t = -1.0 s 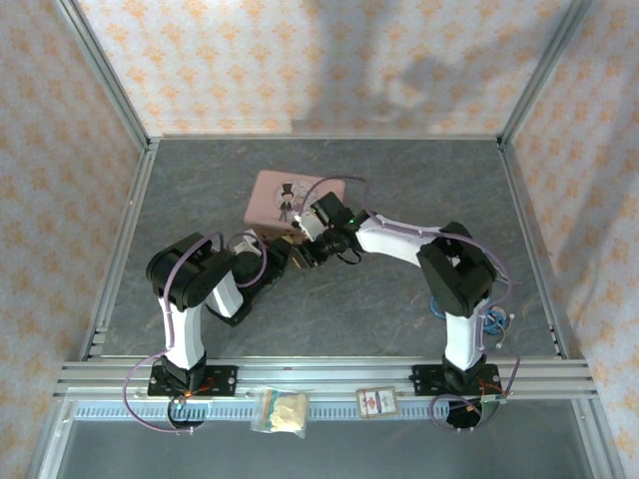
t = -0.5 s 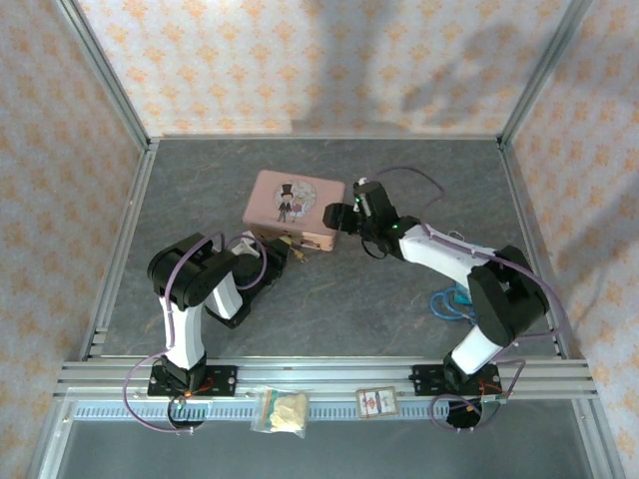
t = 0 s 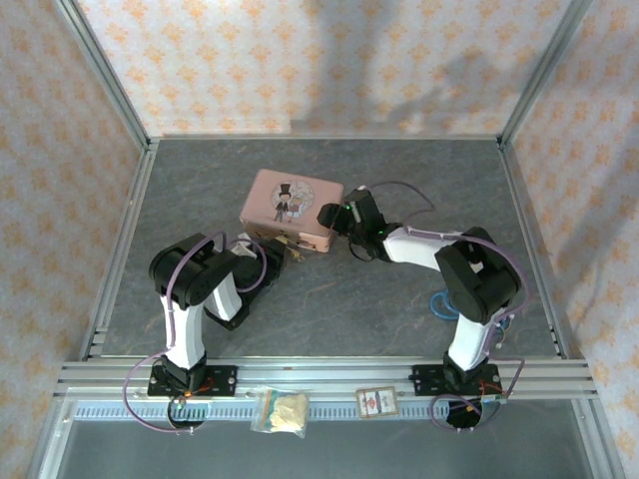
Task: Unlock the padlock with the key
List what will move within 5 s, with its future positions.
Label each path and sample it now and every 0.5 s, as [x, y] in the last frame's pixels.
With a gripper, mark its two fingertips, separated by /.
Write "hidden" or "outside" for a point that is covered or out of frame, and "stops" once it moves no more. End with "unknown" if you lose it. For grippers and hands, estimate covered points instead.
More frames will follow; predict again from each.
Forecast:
pink tin case: [292, 209] [287, 209] [284, 210] [281, 212] [276, 214] [273, 215] [276, 213] [278, 212] [279, 211] stops
brass padlock with key: [295, 252] [288, 250] [283, 249] [280, 252] [274, 253] [271, 254] [276, 256] [273, 249] [264, 240] [259, 243] [270, 263]
robot's left gripper: [284, 240]/[284, 240] [276, 240]/[276, 240] [272, 240]/[272, 240] [269, 248]/[270, 245] [262, 249]/[262, 249] [262, 245]/[262, 245] [268, 248]/[268, 248] [262, 246]/[262, 246] [257, 239]/[257, 239] [250, 236]/[250, 236] [255, 243]/[255, 243]
robot's right gripper: [323, 214]/[342, 224] [328, 217]/[341, 226] [325, 217]/[343, 227] [320, 214]/[338, 224] [321, 216]/[338, 225] [319, 214]/[341, 224] [307, 214]/[331, 225] [311, 213]/[329, 224] [312, 213]/[329, 223] [314, 211]/[331, 222] [322, 197]/[351, 207]

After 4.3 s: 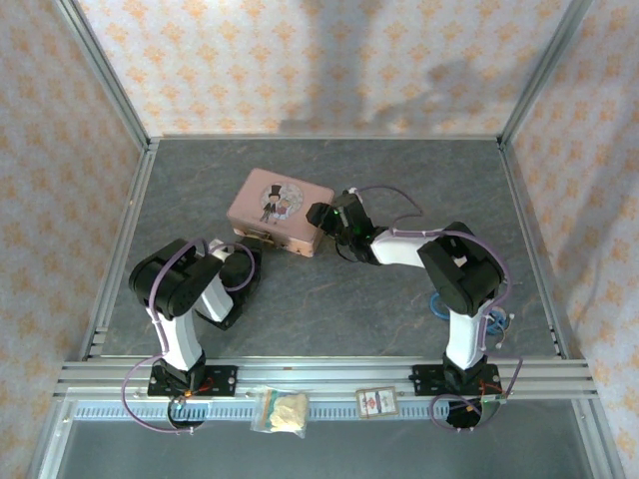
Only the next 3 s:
brass padlock with key: [255, 236] [266, 255] [277, 275] [286, 290] stops
robot's left gripper: [254, 236]/[254, 236] [251, 240]/[251, 240] [267, 262]/[267, 262] [273, 279]/[281, 275] [218, 239]/[243, 222] [164, 235]/[196, 216] [166, 235]/[200, 221]
robot's right gripper: [313, 212]/[329, 222] [319, 207]/[341, 218] [344, 197]/[376, 206] [364, 199]/[398, 209] [425, 206]/[458, 219] [438, 212]/[471, 225] [442, 215]/[475, 228]

